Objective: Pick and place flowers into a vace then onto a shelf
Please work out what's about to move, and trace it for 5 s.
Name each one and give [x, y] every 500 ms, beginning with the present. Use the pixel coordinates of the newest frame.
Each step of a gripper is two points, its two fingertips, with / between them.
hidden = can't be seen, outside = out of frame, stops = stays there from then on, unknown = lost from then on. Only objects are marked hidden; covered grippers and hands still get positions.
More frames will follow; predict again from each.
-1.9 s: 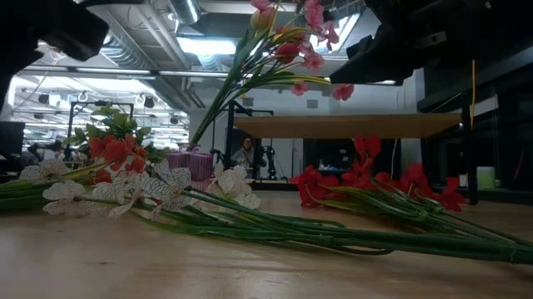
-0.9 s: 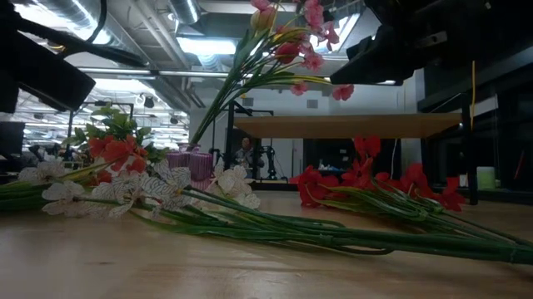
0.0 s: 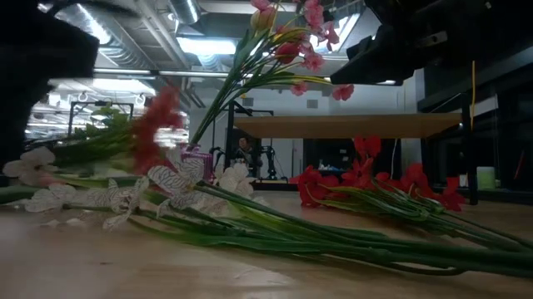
orange-red flower bunch: [96, 145] [134, 80] [142, 50] [153, 37] [167, 27] [185, 24] [208, 35] [222, 45] [230, 52] [231, 59] [233, 67]
robot's left gripper: [9, 162]/[10, 163] [79, 102]/[80, 102] [102, 85]/[102, 85] [137, 49]/[137, 48] [166, 12]/[166, 12] [186, 30]/[186, 30] [206, 57]/[206, 57] [214, 71]/[214, 71] [214, 78]/[214, 78] [210, 92]/[210, 91] [205, 107]/[206, 105]
robot's right gripper: [334, 83]/[333, 83] [334, 83]/[333, 83] [335, 88]/[335, 88] [331, 81]/[331, 81] [331, 80]/[331, 80] [328, 73]/[327, 73] stops

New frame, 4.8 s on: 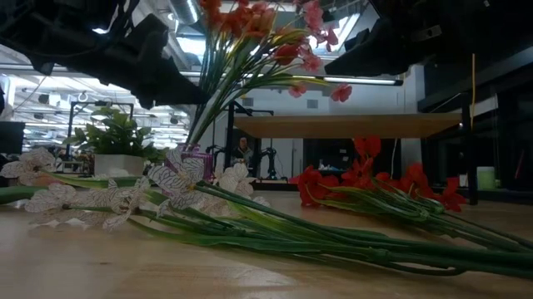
orange-red flower bunch: [232, 66] [234, 69] [237, 71] [239, 72] [240, 72] [240, 72] [240, 72] [240, 72] [240, 72] [243, 71] [245, 71]
robot's left gripper: [207, 100]/[208, 99] [200, 101]/[203, 99] [186, 92]/[188, 89] [176, 98]/[174, 96] [173, 108]/[173, 104] [172, 113]/[175, 114] [162, 139]/[160, 139] [170, 157]/[167, 158] [181, 166]/[177, 165] [193, 169]/[187, 169] [199, 171]/[194, 172]

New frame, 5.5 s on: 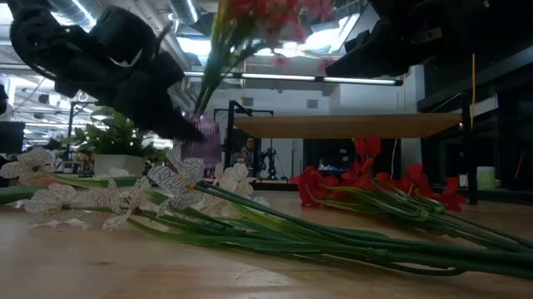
orange-red flower bunch: [239, 43] [229, 12] [263, 12] [286, 24] [289, 36] [294, 42] [298, 45] [299, 46] [298, 47] stops
pink blossom and tulip bouquet: [262, 42] [237, 15] [272, 14] [302, 27] [304, 38] [306, 44] [309, 48] [305, 50] stops
purple ribbed glass vase: [198, 142] [231, 86] [260, 70] [269, 88] [265, 100] stops
robot's left gripper: [206, 142]/[203, 138] [236, 84]/[237, 76] [268, 71]/[274, 66] [271, 89]/[279, 86] [265, 99]/[273, 97] [267, 106]/[275, 104] [266, 108]/[275, 107] [266, 108]/[274, 107] [264, 111]/[272, 110] [261, 112]/[270, 112] [256, 111]/[264, 110]

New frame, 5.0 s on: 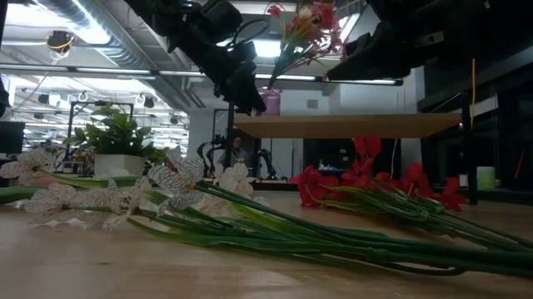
pale pink tulip: [25, 191] [25, 191] [25, 191] [25, 191] [25, 191] [25, 191] [25, 191] [25, 191] [25, 191] [32, 189] [73, 168]
robot's left gripper: [256, 111]/[264, 110] [242, 101]/[248, 100] [216, 98]/[219, 98] [141, 100]/[141, 100] [50, 78]/[50, 78] outside outside outside outside outside [14, 190]/[15, 190]

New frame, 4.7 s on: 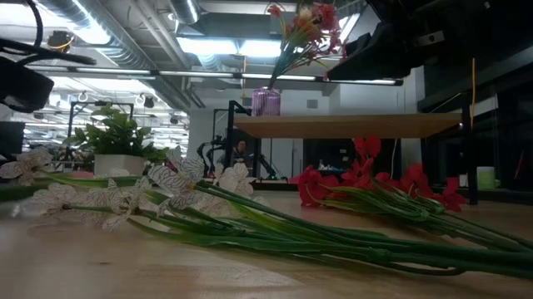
pale pink tulip: [35, 189] [83, 138] [122, 84] [184, 67] [244, 49] [274, 36] [281, 42] [281, 47] [283, 49] [284, 51] [288, 47]
robot's left gripper: outside [55, 152]/[55, 152] [105, 102]/[105, 102] [197, 65]/[197, 65] [252, 49]/[252, 49] [283, 13]/[283, 13] outside outside [297, 12]/[297, 12] stops
robot's right gripper: [330, 79]/[330, 79] [330, 79]/[330, 79] [330, 79]/[330, 79] [330, 79]/[330, 79] [321, 54]/[320, 55] [310, 8]/[309, 11] [307, 10]/[303, 18] [302, 15]/[299, 25] [284, 19]/[283, 28] [284, 20]/[283, 30] [284, 22]/[283, 26]

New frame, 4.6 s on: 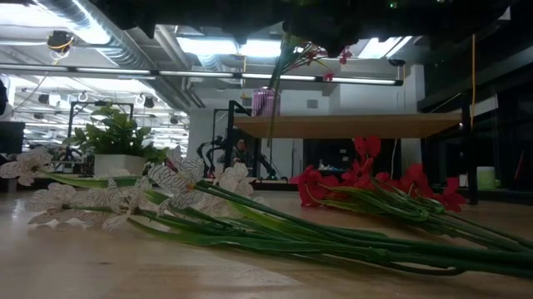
pale pink tulip: [284, 51] [289, 46] [294, 41] [319, 34] [373, 29] [428, 25] [460, 18] hidden hidden hidden hidden
robot's left gripper: [295, 11]/[295, 11] [295, 8]/[295, 8] outside [267, 32]/[265, 26] [235, 34]/[235, 34] [231, 27]/[230, 27] stops
robot's right gripper: [284, 20]/[283, 29] [284, 23]/[284, 24] [287, 19]/[287, 19] [311, 9]/[311, 9] outside outside outside outside outside outside outside

